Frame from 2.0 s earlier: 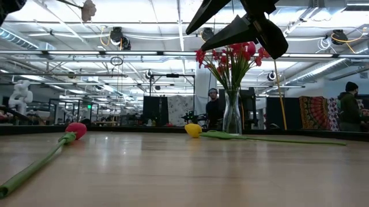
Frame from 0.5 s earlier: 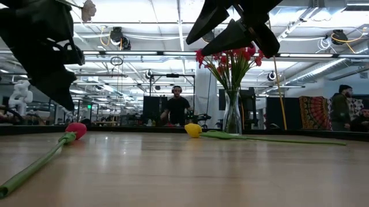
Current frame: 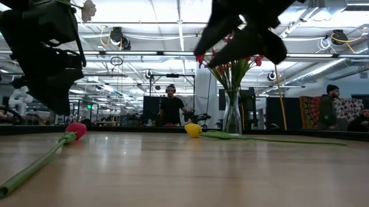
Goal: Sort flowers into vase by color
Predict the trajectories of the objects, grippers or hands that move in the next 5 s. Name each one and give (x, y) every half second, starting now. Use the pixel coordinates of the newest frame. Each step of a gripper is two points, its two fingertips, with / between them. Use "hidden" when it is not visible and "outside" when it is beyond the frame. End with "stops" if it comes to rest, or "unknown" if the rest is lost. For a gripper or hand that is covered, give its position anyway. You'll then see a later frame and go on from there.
yellow tulip: (254, 137) (254, 137) (254, 137) (254, 138) (255, 138) (255, 138) (238, 126) (220, 93) (205, 59) (194, 26) (169, 20)
robot's left gripper: (62, 112)/(68, 113) (68, 113)/(74, 113) (69, 116)/(75, 116) (70, 117)/(76, 116) (70, 116)/(77, 116) (73, 116)/(79, 116) (72, 116)/(79, 116) (89, 106)/(95, 106) (130, 82)/(133, 79) (150, 51)/(152, 45) (156, 27)/(156, 18)
robot's right gripper: (196, 56)/(208, 66) (280, 129)/(289, 126) (297, 131)/(303, 130) (272, 124)/(277, 124) (280, 149)/(284, 148) (276, 147)/(277, 147) (252, 130)/(252, 130) (225, 90)/(225, 90) (216, 72)/(216, 72) (205, 41)/(205, 41) (169, 37)/(169, 37)

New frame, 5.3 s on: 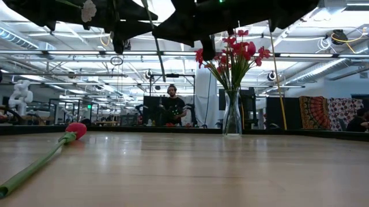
yellow tulip: (152, 20) (157, 18) (157, 18) (155, 19) (155, 21) (149, 23) (123, 29) (96, 34) (81, 33) (43, 15) hidden
robot's left gripper: (156, 26)/(156, 17) (156, 28)/(156, 19) (157, 16)/(156, 6) (157, 12)/(156, 4) (157, 10)/(157, 10) (154, 10)/(154, 10) (127, 26)/(127, 25) (97, 35)/(97, 35) (90, 34)/(90, 34) outside outside
robot's right gripper: (154, 35)/(154, 35) (161, 30)/(161, 30) (161, 33)/(161, 33) (160, 34)/(160, 34) (156, 35)/(156, 35) (155, 35)/(159, 39) (178, 47)/(184, 53) (188, 56)/(193, 60) (190, 60)/(195, 63) stops

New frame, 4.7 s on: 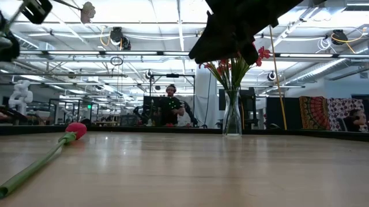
pale pink flower: (80, 10) (84, 9) (88, 8) (98, 6) (107, 3) (117, 1) (108, 4) (107, 4) stops
robot's left gripper: outside outside outside outside outside outside outside (39, 49)/(30, 42) (54, 77)/(54, 73) (66, 86)/(67, 84) (71, 88)/(73, 87)
robot's right gripper: (190, 57)/(195, 61) (191, 57)/(196, 61) (191, 57)/(196, 61) (191, 57)/(196, 61) (191, 57)/(196, 61) (190, 56)/(195, 60) (190, 56)/(195, 60) (191, 58)/(196, 62) (230, 96)/(235, 98) (298, 119)/(305, 118) outside

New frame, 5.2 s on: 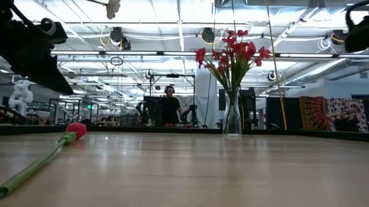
yellow tulip: hidden hidden hidden hidden hidden (291, 100) (253, 90) (218, 71) (186, 49) (154, 28) (142, 29)
robot's left gripper: (71, 91)/(73, 91) (69, 99)/(71, 99) (68, 100)/(70, 101) (69, 100)/(71, 100) (69, 100)/(71, 100) (74, 97)/(76, 97) (103, 92)/(104, 94) (143, 59)/(143, 55) (150, 36)/(149, 29) (149, 29)/(146, 21) (150, 21)/(147, 13)
robot's right gripper: outside outside outside outside outside (298, 109)/(298, 109) (235, 78)/(235, 78) (208, 46)/(208, 46) (159, 7)/(159, 7) (147, 7)/(147, 7) (142, 3)/(142, 3)

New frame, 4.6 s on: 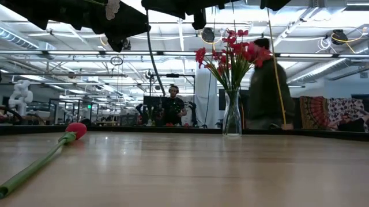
yellow tulip: (148, 24) (140, 31) (132, 38) (120, 44) (56, 36) hidden hidden hidden hidden hidden hidden
pale pink flower: (105, 5) (105, 5) (105, 5) (105, 5) (105, 5) (105, 5) (105, 5) (104, 5) (111, 3) (121, 1) (118, 3)
robot's left gripper: (149, 27)/(147, 20) (149, 18)/(147, 12) (148, 17)/(147, 16) (127, 42)/(127, 42) (71, 22)/(71, 22) outside outside outside outside outside outside
robot's right gripper: (145, 5)/(145, 5) (142, 3)/(142, 3) (141, 3)/(143, 5) (155, 16)/(160, 22) (176, 49)/(181, 52) (189, 54)/(194, 57) (189, 52)/(194, 55) (189, 52)/(194, 55) (178, 50)/(183, 56) (172, 68)/(178, 73) (170, 65)/(176, 71)

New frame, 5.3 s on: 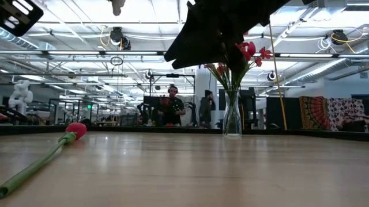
red tulip: (48, 155) (48, 155) (48, 155) (48, 155) (48, 155) (44, 151) (98, 148) (179, 142) (239, 143) (287, 140) (309, 139)
robot's left gripper: outside outside outside outside (5, 76)/outside (10, 74)/outside (11, 71)/outside (10, 67)/outside (13, 67)/outside (13, 66)/outside (19, 65)/(0, 57)
robot's right gripper: (167, 60)/(173, 66) (168, 59)/(173, 64) (176, 50)/(176, 50) (116, 70)/(116, 70) (92, 106)/(99, 108) (36, 150)/(65, 147) (105, 170)/(117, 165) (195, 165)/(195, 165) (254, 160)/(254, 160) (325, 154)/(325, 154) (348, 143)/(350, 143)

